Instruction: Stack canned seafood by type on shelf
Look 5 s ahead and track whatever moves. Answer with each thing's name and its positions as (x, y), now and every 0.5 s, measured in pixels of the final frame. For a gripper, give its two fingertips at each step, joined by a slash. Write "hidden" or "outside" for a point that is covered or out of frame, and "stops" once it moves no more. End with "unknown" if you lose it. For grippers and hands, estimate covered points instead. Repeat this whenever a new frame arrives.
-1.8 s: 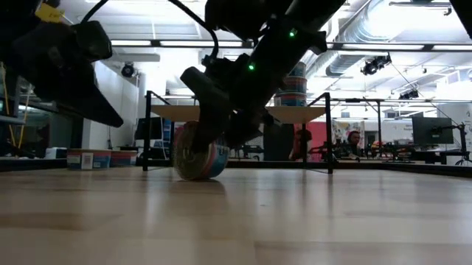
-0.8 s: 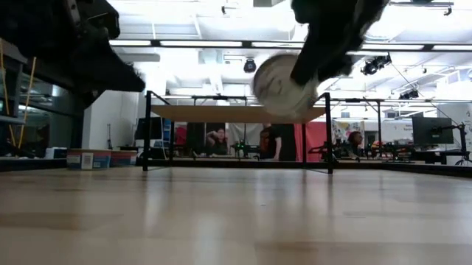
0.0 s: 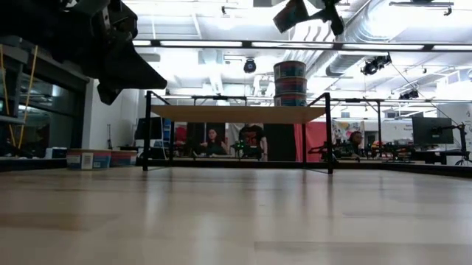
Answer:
blue and red tuna can: (291, 15) (286, 37) (284, 47) (286, 49) (286, 50) (285, 51) stops
robot's left gripper: (165, 85)/(165, 85) (164, 85)/(164, 85) (163, 87)/(163, 87) (162, 91)/(162, 91) (162, 91)/(162, 91) (161, 90)/(161, 90) (161, 90)/(161, 90) (161, 91)/(161, 91) (161, 91)/(161, 91) (158, 93)/(158, 93) (157, 94)/(157, 94)
robot's right gripper: (287, 9)/(293, 22) (281, 35)/(289, 49) (282, 40)/(289, 53) (284, 42)/(291, 55) (284, 42)/(292, 55) (278, 48)/(289, 65) (277, 47)/(289, 64) (279, 47)/(290, 64) (287, 42)/(301, 58) (280, 46)/(295, 62) (286, 42)/(302, 57)

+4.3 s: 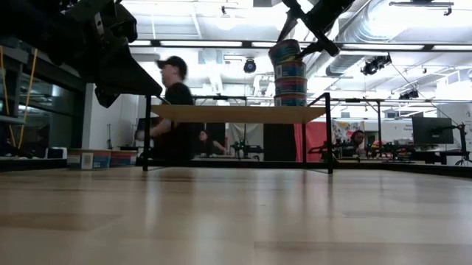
blue and red tuna can: hidden hidden hidden hidden hidden hidden hidden (259, 167) (232, 162) (205, 158) (187, 155)
robot's left gripper: (160, 91)/(160, 91) (157, 94)/(157, 94) (157, 95)/(157, 95) (155, 95)/(155, 95) (160, 96)/(160, 96) (159, 95)/(159, 95) (160, 62)/(160, 62) (160, 51)/(160, 51) (174, 115)/(174, 115) (172, 145)/(172, 145) (159, 156)/(159, 156)
robot's right gripper: (278, 45)/(292, 62) (283, 40)/(298, 56) (286, 42)/(303, 57) (301, 6)/(321, 31) outside outside outside (224, 142)/(224, 142) (269, 139)/(269, 139) (236, 176)/(236, 176) (199, 124)/(199, 124)

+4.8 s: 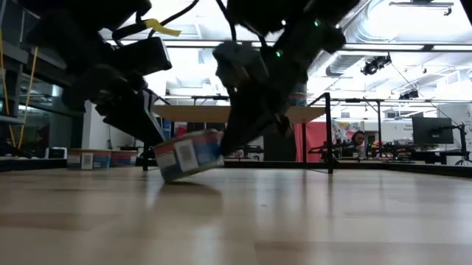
blue and red tuna can: (189, 155) (185, 153) (181, 151) (178, 149) (178, 149) (178, 149) (184, 149) (187, 149) (190, 149) stops
robot's left gripper: (164, 151)/(164, 151) (154, 156)/(154, 156) (102, 134)/(102, 134) (88, 133)/(88, 133) (96, 131)/(96, 131) (161, 129)/(161, 129) (174, 148)/(174, 148) (147, 121)/(147, 121) (112, 126)/(112, 126) stops
robot's right gripper: (218, 151)/(218, 151) (187, 96)/(187, 96) (172, 53)/(178, 60) (179, 67)/(208, 91) (185, 93)/(215, 113) (195, 92)/(225, 111) (206, 93)/(237, 111) (195, 83)/(216, 100) (185, 107)/(204, 116) (175, 120)/(196, 128) (174, 103)/(196, 114)

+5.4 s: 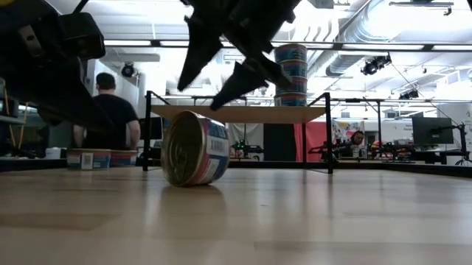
blue and red tuna can: (195, 149) (200, 149) (206, 150) (221, 78) (232, 74) (241, 86) (246, 91) (251, 96) (251, 96) (252, 97) (256, 101)
robot's left gripper: (110, 129)/(110, 129) (120, 134)/(120, 134) (128, 134)/(128, 134) (117, 61)/(117, 61) (148, 32)/(148, 32) (182, 26)/(182, 26) (185, 40)/(185, 40) (185, 52)/(185, 52) (179, 34)/(179, 34) (177, 36)/(177, 36) (168, 55)/(168, 55)
robot's right gripper: (183, 90)/(212, 107) (188, 118)/(216, 128) (193, 151)/(216, 154) (210, 71)/(224, 80) (235, 59)/(247, 68) (237, 82)/(248, 90) (243, 84)/(267, 98) (241, 56)/(268, 72) (232, 74)/(233, 74) (244, 90)/(244, 90) (252, 95)/(252, 95)

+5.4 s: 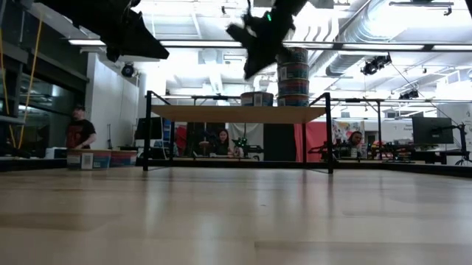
green albacore tuna can: hidden hidden hidden hidden hidden hidden hidden hidden (393, 183) (182, 171) (179, 171)
robot's left gripper: (167, 55)/(167, 55) (168, 54)/(168, 54) (168, 54)/(168, 54) (168, 54)/(168, 54) (146, 45)/(146, 45) (136, 11)/(136, 11) outside outside (138, 15)/(138, 15) (140, 115)/(140, 115) (156, 128)/(156, 128)
robot's right gripper: (246, 79)/(246, 79) (223, 77)/(223, 77) (236, 94)/(236, 94) (243, 97)/(243, 97) (196, 70)/(196, 70) outside outside outside (302, 153)/(302, 153) (289, 117)/(289, 117) (261, 186)/(261, 186)

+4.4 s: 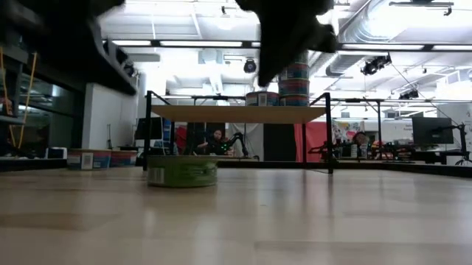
green albacore tuna can: (182, 172) (180, 171) (178, 171) (169, 170) (155, 171) (147, 172) (142, 172) (142, 172) (139, 172) (132, 160) (114, 148)
robot's left gripper: (137, 95)/(137, 95) (152, 122)/(152, 122) (174, 155)/(174, 155) (160, 158)/(160, 158) (156, 159)/(156, 159) (157, 142)/(157, 142) (118, 118)/(118, 118) (124, 147)/(124, 147) (108, 152)/(108, 152) (105, 162)/(105, 162) (102, 168)/(102, 168)
robot's right gripper: (263, 89)/(263, 89) (263, 182)/(263, 182) (231, 173)/(231, 173) (211, 177)/(211, 177) (184, 133)/(184, 133) (163, 95)/(163, 95) (203, 154)/(203, 154) (204, 168)/(204, 168) (191, 169)/(191, 169) (174, 148)/(174, 148) (143, 101)/(143, 101)

